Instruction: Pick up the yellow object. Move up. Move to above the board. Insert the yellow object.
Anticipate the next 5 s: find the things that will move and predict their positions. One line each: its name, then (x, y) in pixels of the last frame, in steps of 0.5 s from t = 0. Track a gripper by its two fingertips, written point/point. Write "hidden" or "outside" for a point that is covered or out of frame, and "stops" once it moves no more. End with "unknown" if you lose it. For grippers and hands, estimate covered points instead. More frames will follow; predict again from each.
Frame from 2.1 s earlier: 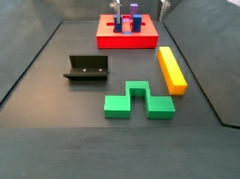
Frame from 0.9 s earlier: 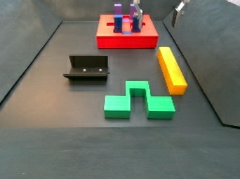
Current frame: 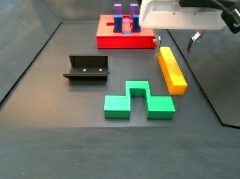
yellow bar: (172, 70) (172, 70) (172, 70) (172, 70) (172, 70) (171, 69) (170, 69) (169, 68) (168, 65) (169, 59) (181, 23)
gripper: (157, 50)/(186, 51) (155, 53)/(182, 53) (155, 57)/(182, 56) (157, 60)/(183, 59) (156, 65)/(182, 64) (156, 67)/(182, 66) (162, 66)/(174, 66) (160, 65)/(171, 65) (161, 64)/(172, 64) (160, 56)/(172, 56) (170, 21)/(185, 21)

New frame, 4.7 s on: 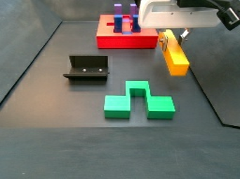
yellow bar: (174, 52) (187, 3) hidden hidden hidden hidden hidden (120, 7) (122, 7) (124, 7) (127, 7)
gripper: (163, 48)/(176, 48) outside outside outside outside outside outside (115, 3)/(124, 3) (117, 4)/(127, 4) (123, 1)/(133, 1) (121, 4)/(131, 4)

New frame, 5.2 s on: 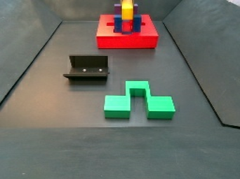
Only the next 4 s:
yellow bar: (127, 7) (128, 8) (129, 7) (128, 7) (127, 8) (127, 12) (125, 15) (126, 19) (126, 21)
gripper: (122, 4)/(131, 4) (122, 5)/(131, 4) (122, 5)/(131, 4) (122, 4)/(131, 4) (122, 6)/(131, 6) (121, 8)/(130, 8) (119, 14)/(128, 14) (120, 19)/(129, 18) (120, 21)/(129, 20)

